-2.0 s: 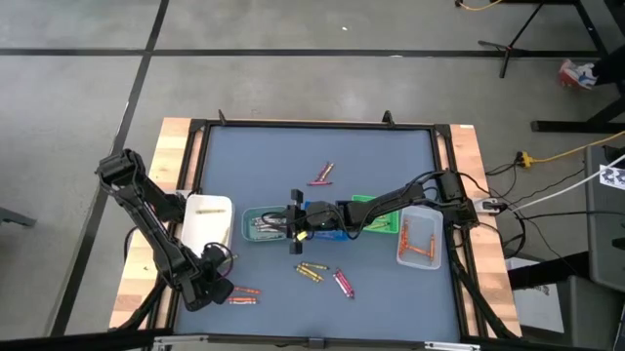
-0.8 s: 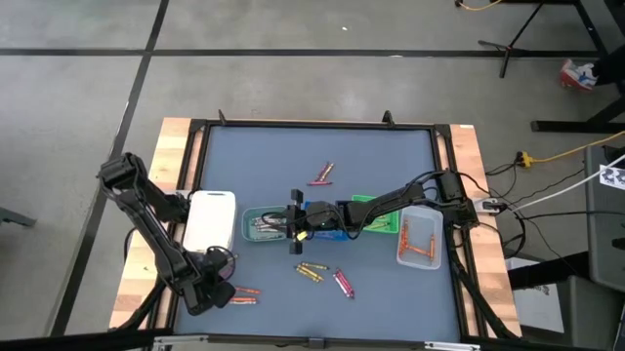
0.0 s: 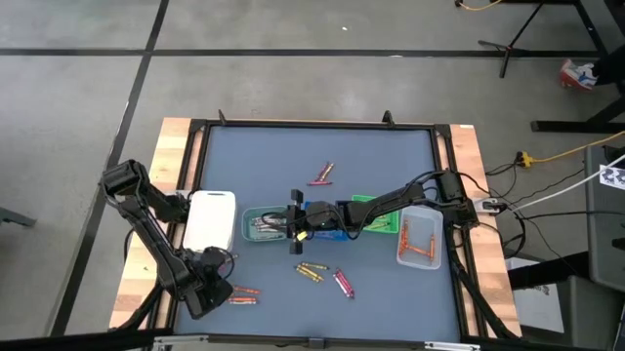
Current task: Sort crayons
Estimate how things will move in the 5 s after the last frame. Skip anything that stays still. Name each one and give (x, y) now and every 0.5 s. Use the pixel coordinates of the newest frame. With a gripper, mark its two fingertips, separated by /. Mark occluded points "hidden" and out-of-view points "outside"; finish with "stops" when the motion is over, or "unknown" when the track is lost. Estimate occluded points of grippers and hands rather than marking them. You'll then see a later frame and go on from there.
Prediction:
pink crayon: hidden hidden hidden hidden hidden hidden (297, 242) (326, 221) (331, 217) stops
robot's left gripper: (210, 275)/(214, 279) (210, 269)/(214, 272) (210, 270)/(214, 274) (211, 273)/(212, 273) (215, 276)/(215, 276) (251, 270)/(251, 271) (299, 243)/(299, 244) (326, 219)/(326, 220) (329, 217)/(329, 218) (329, 213)/(331, 219) (331, 238)/(332, 245)
robot's right gripper: (270, 225)/(270, 217) (271, 226)/(271, 218) (271, 226)/(272, 218) (270, 225)/(271, 217) (278, 221)/(277, 212) (301, 223)/(300, 214) (345, 233)/(343, 224) (365, 255)/(365, 246) (355, 276)/(356, 267) (349, 272)/(350, 264) (348, 269)/(349, 261)

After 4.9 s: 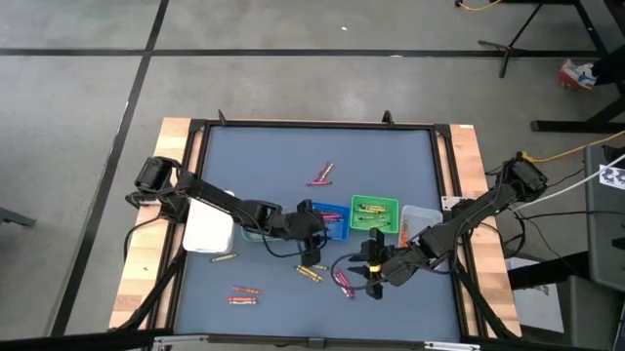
yellow crayon: (314, 265) (314, 265) (314, 265) (316, 265) (322, 266) (329, 267) (348, 242) (367, 217) (371, 212) stops
robot's left gripper: (331, 233)/(332, 239) (328, 259)/(328, 265) (324, 267)/(324, 273) (322, 264)/(322, 269) (323, 265)/(323, 265) (333, 268)/(333, 268) (366, 236)/(366, 236) (370, 212)/(370, 212) (376, 209)/(376, 209) (374, 209)/(375, 213) (373, 208)/(375, 215)
robot's right gripper: (348, 269)/(349, 261) (348, 269)/(349, 261) (348, 268)/(349, 260) (348, 267)/(349, 259) (349, 267)/(350, 259) (365, 257)/(365, 249) (368, 246)/(368, 237) (366, 240)/(366, 231) (365, 234)/(366, 225) stops

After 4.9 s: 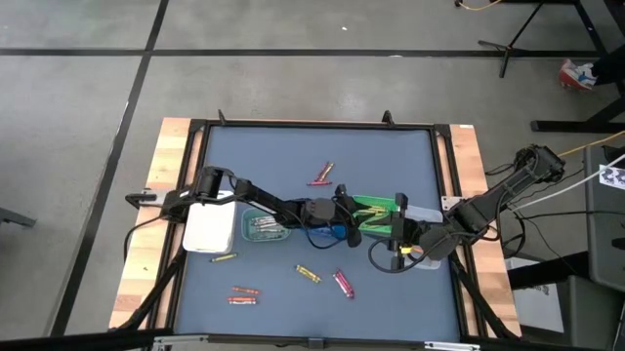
robot's left gripper: (373, 208)/(375, 215) (372, 186)/(375, 192) (353, 164)/(357, 168) (340, 153)/(344, 156) (323, 165)/(328, 168) (320, 171)/(324, 175) (315, 174)/(319, 178) (316, 176)/(318, 177) (317, 175)/(317, 175) (325, 171)/(325, 171) (327, 213)/(327, 213)

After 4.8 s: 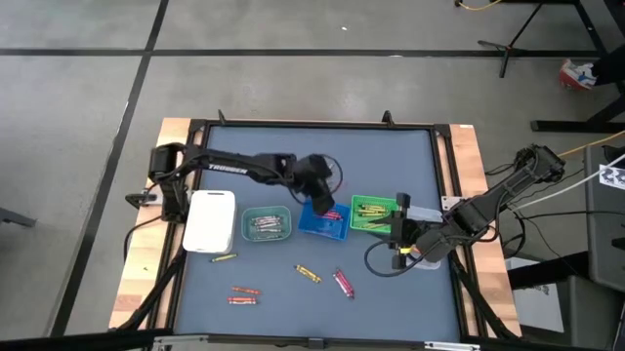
yellow crayon: (310, 273) (310, 273) (310, 273) hidden hidden hidden hidden hidden hidden (369, 221) (370, 208)
yellow crayon: (307, 274) (307, 274) (307, 274) hidden hidden hidden hidden hidden hidden (369, 224) (369, 210)
robot's left gripper: (330, 195)/(330, 195) (325, 219)/(325, 220) (324, 224)/(325, 230) (318, 255)/(318, 262) (312, 272)/(312, 279) (311, 271)/(310, 277) (311, 268)/(311, 275) (311, 269)/(310, 272) (324, 268)/(324, 269) (370, 232)/(370, 233) (372, 200)/(373, 201)
robot's right gripper: (369, 232)/(370, 223) (367, 215)/(369, 206) (357, 201)/(360, 193) (350, 199)/(352, 192) (343, 208)/(345, 200) (341, 208)/(343, 201) (341, 208)/(343, 201) (341, 208)/(343, 201) (347, 228)/(347, 220) (364, 236)/(361, 228) (364, 230)/(361, 222)

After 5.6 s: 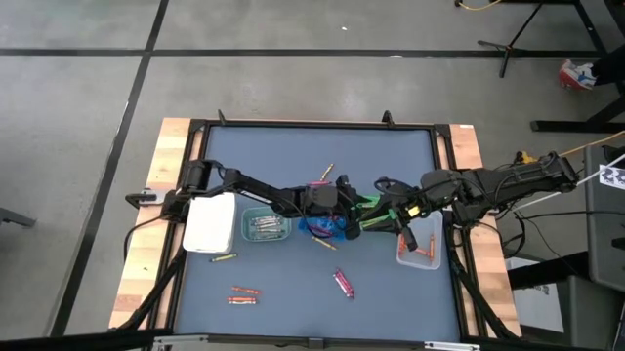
peach crayon: (324, 243) (324, 243) (324, 243) (324, 243) (324, 243) (324, 243) (323, 244) (322, 245) (318, 259) (302, 269) (291, 273)
robot's left gripper: (374, 203)/(375, 208) (354, 208)/(355, 215) (308, 240)/(308, 248) (299, 257)/(299, 266) (299, 256)/(299, 264) (299, 256)/(299, 264) (299, 256)/(299, 264) (299, 256)/(299, 265) (291, 276)/(289, 285) (272, 280)/(271, 289) (276, 274)/(275, 283)
robot's right gripper: (364, 229)/(361, 221) (356, 239)/(354, 231) (343, 260)/(343, 251) (335, 265)/(337, 257) (330, 251)/(333, 244) (332, 249)/(335, 242) (332, 250)/(334, 245) (333, 249)/(334, 248) (329, 261)/(329, 261) (310, 271)/(310, 270) (300, 274)/(300, 273)

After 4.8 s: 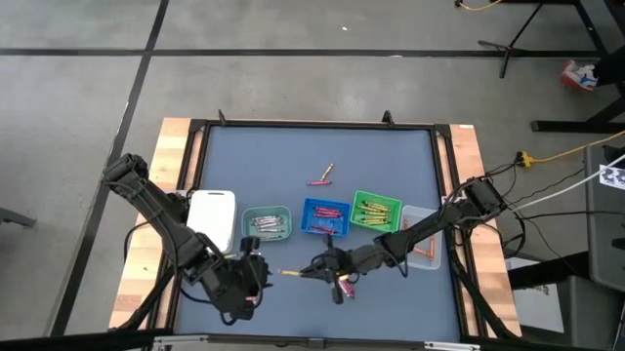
peach crayon: (291, 273) (290, 272) (290, 272) (290, 272) (290, 272) (290, 272) (270, 268) hidden hidden hidden (227, 236)
robot's left gripper: (273, 277)/(273, 285) (284, 268)/(284, 276) (289, 268)/(289, 277) (289, 270)/(289, 274) (289, 272)/(289, 273) (288, 272)/(288, 273) (270, 267)/(270, 268) (223, 234)/(223, 234) (219, 236)/(220, 239) (221, 239)/(223, 244) (245, 267)/(247, 275)

